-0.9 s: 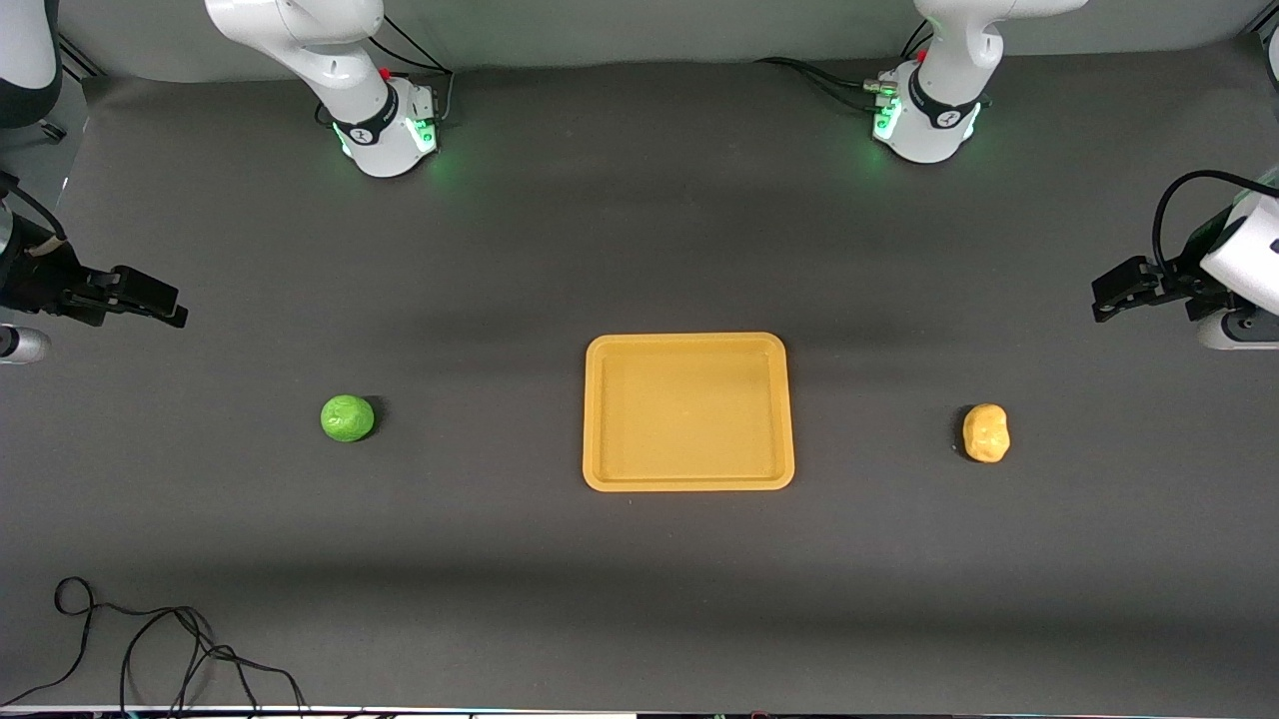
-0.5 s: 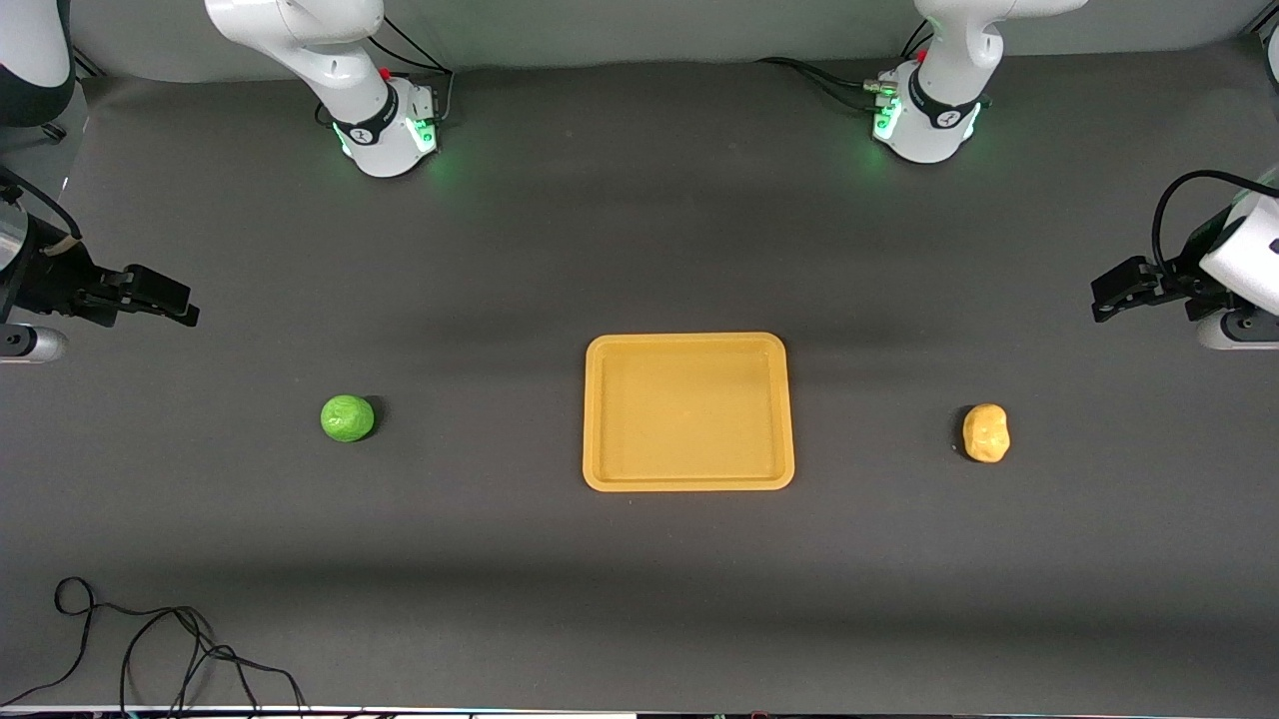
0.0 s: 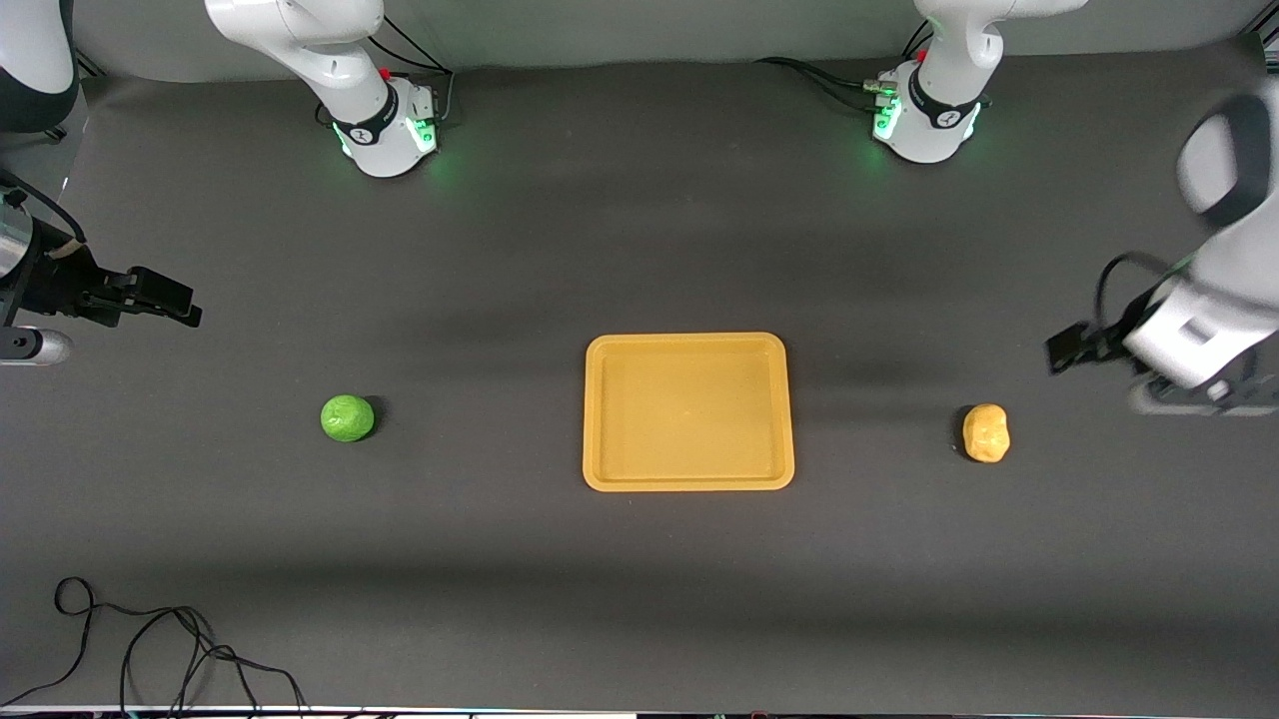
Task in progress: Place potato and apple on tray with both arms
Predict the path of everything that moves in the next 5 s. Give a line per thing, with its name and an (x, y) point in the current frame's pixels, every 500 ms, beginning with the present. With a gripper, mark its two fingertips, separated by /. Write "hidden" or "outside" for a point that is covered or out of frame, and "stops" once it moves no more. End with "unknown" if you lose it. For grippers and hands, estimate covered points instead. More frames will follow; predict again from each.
green apple: (348, 417) (348, 417) (348, 417) (348, 417) (348, 417) (347, 418) (343, 421) (337, 420) (435, 422) (545, 426) (629, 434)
yellow potato: (985, 431) (985, 431) (984, 431) (980, 431) (970, 422) (899, 395) hidden hidden hidden hidden (753, 407)
robot's left gripper: (1056, 367)/(1132, 367) (975, 417)/(1035, 420) (950, 429)/(1006, 432) (955, 432)/(993, 434) (966, 424)/(1005, 424) (847, 389)/(888, 385) (741, 403)/(777, 397) (738, 410)/(773, 405) (728, 409)/(779, 401) (753, 415)/(809, 406) (932, 393)/(1005, 388)
robot's right gripper: (121, 319)/(196, 319) (146, 332)/(217, 333) (226, 382)/(287, 383) (300, 388)/(354, 389) (311, 404)/(363, 403) (319, 413)/(369, 412) (323, 423)/(362, 422) (315, 419)/(358, 418) (406, 419)/(449, 422) (528, 414)/(572, 421) (616, 426)/(655, 436)

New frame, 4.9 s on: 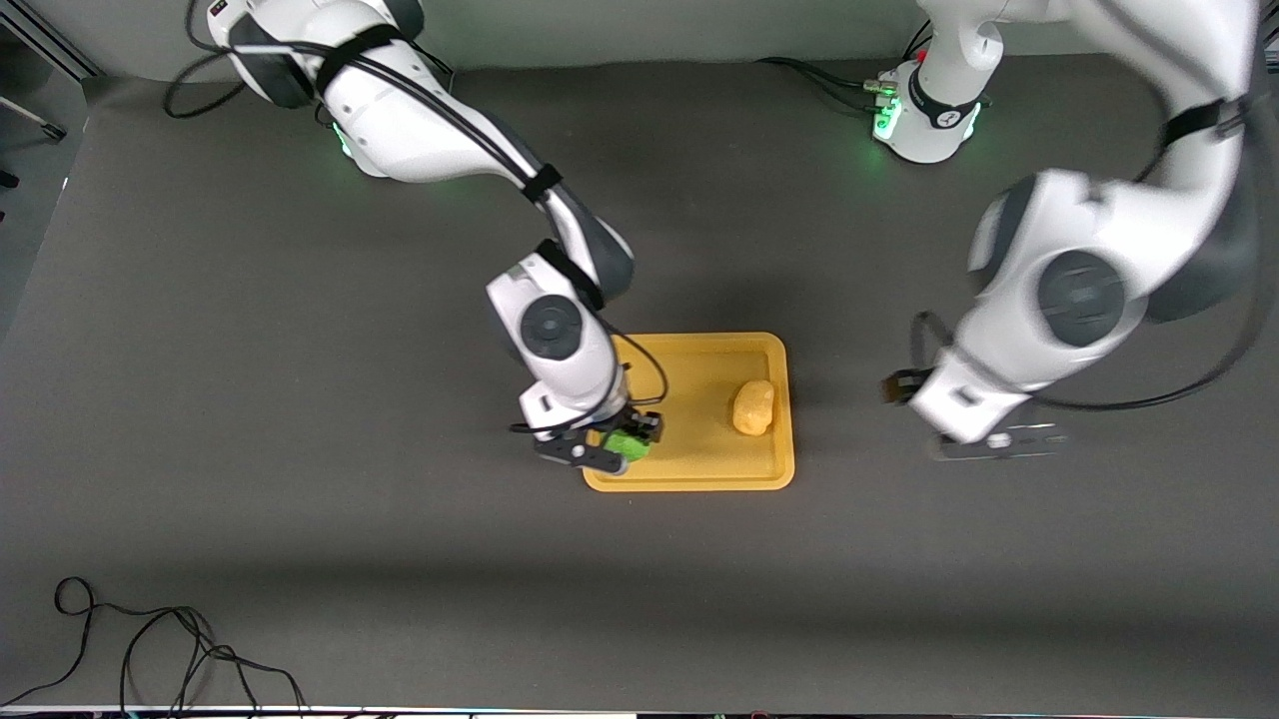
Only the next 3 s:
green apple: (627, 435) (638, 427) (648, 418) (658, 409) stops
robot's left gripper: (900, 399)/(970, 393) (1054, 360)/(1136, 356) (1087, 333)/(1173, 330) (1105, 324)/(1194, 320) (1103, 322)/(1191, 319) (1093, 322)/(1178, 319) (1090, 322)/(1175, 319)
robot's right gripper: (603, 430)/(643, 440) (634, 406)/(673, 415) (635, 402)/(673, 411) (629, 402)/(680, 414) (490, 416)/(554, 425) (250, 403)/(321, 413) (144, 351)/(214, 363)

